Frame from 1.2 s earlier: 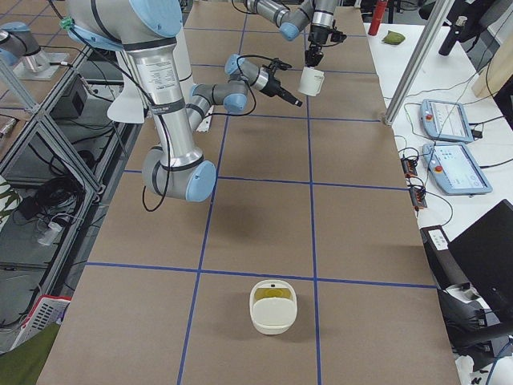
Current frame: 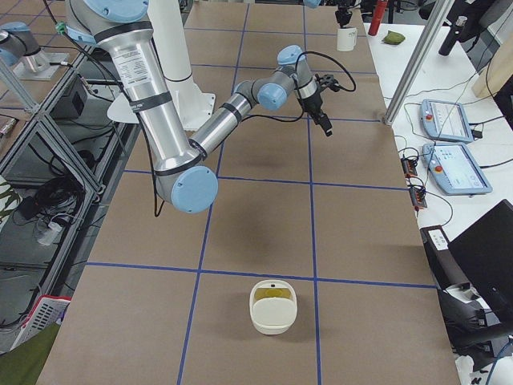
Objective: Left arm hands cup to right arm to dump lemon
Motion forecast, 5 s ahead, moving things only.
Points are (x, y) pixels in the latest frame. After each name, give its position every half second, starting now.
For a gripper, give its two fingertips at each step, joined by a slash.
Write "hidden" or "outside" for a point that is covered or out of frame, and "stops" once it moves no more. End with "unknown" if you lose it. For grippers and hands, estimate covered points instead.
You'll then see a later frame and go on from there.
white mug: (347, 38) (328, 34) (309, 30) (297, 35) (286, 43) stops
robot's left gripper: (341, 37)/(342, 37) (328, 27)/(328, 28) (306, 23)/(306, 23) (293, 29)/(293, 29) (284, 39)/(285, 39) (280, 33)/(280, 37) (283, 19)/(281, 26) (300, 4)/(298, 11) outside/(302, 2) stops
robot's right gripper: (319, 125)/(330, 136) (325, 149)/(338, 163) (317, 164)/(328, 182) (306, 179)/(316, 200) (301, 187)/(310, 208) (297, 192)/(305, 214) (291, 208)/(296, 231) (281, 218)/(283, 244) (270, 228)/(270, 256) (263, 235)/(264, 263) (267, 231)/(268, 259)

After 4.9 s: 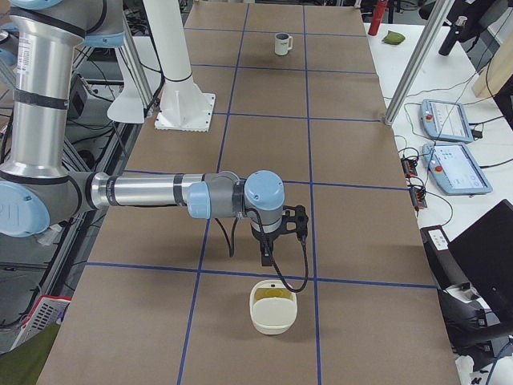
robot's left gripper: outside/(302, 0) outside/(302, 0) outside/(299, 0) outside outside outside outside stops
robot's right gripper: (266, 232)/(267, 261) (268, 231)/(267, 259) (269, 233)/(268, 261) (269, 233)/(268, 261) (269, 233)/(268, 261) (269, 232)/(268, 261) (269, 232)/(268, 260) (272, 232)/(271, 260) (284, 233)/(283, 262) stops

